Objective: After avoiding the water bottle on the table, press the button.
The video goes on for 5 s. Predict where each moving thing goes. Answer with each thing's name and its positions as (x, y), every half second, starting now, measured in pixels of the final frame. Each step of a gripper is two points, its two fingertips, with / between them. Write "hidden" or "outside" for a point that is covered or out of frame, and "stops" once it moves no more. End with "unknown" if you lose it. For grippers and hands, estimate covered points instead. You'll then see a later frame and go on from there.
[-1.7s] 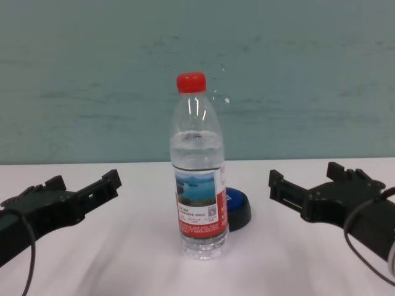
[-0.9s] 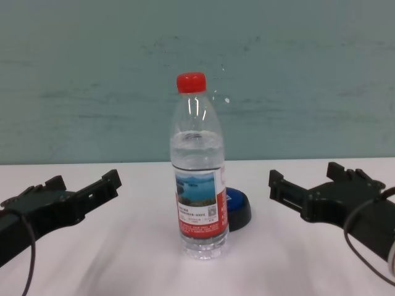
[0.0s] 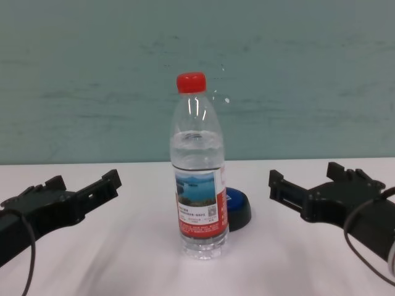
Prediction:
left gripper: (115, 176)/(59, 182) (115, 176)/(59, 182) (115, 176)/(59, 182) (115, 178)/(59, 183) (115, 180)/(60, 185) (119, 180)/(62, 184) (122, 181)/(65, 183) (127, 181)/(69, 182) (138, 181)/(81, 181) (150, 178)/(92, 177) (159, 181)/(101, 178)

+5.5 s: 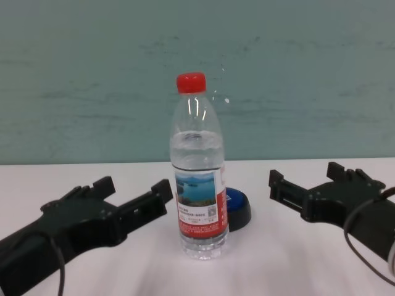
left gripper: (167, 187)/(109, 184) (168, 193)/(111, 189) (169, 196)/(112, 193) (170, 198)/(113, 194) (170, 199)/(113, 195) (168, 199)/(110, 195) (160, 198)/(103, 194) (152, 198)/(94, 195) (147, 194)/(90, 192) (131, 179)/(75, 178) (129, 167)/(75, 166)

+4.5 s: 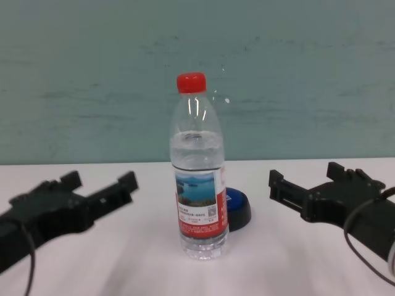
left gripper: (131, 179)/(75, 178) (129, 167)/(75, 166) (127, 154)/(75, 153) (127, 145)/(77, 144) (129, 139)/(79, 138) (128, 135)/(79, 135) (129, 134)/(81, 133) (133, 133)/(85, 132) (137, 131)/(90, 129) (144, 128)/(98, 126) (153, 130)/(107, 126)

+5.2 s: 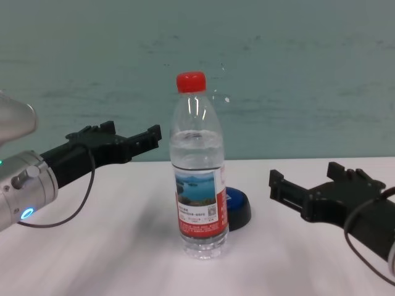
left gripper: (157, 131)/(111, 127) (160, 134)/(114, 129) (163, 138)/(117, 132) (167, 144)/(121, 137) (167, 146)/(121, 139) (153, 143)/(108, 137) (119, 137)/(72, 134) (96, 138)/(45, 137) (95, 147)/(42, 148) (104, 157)/(50, 159) (114, 170)/(60, 173)

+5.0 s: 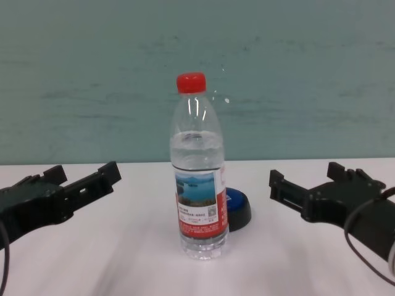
right gripper: (274, 178)/(333, 170) (274, 178)/(333, 170) (274, 180)/(331, 172) (277, 179)/(334, 172) (279, 176)/(334, 167) (283, 164)/(335, 156) (293, 162)/(342, 155) (303, 160)/(350, 154) (307, 157)/(352, 150) (297, 157)/(339, 149) (285, 156)/(325, 148)

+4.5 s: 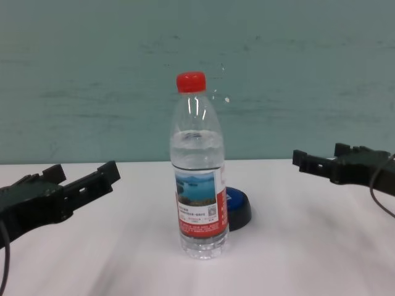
right gripper: (297, 157)/(339, 149) (285, 156)/(325, 148) (272, 155)/(311, 147) (258, 155)/(296, 147) (244, 156)/(281, 147) (238, 160)/(275, 152) (230, 165)/(265, 156) (225, 173)/(259, 164) (221, 180)/(255, 171) stops

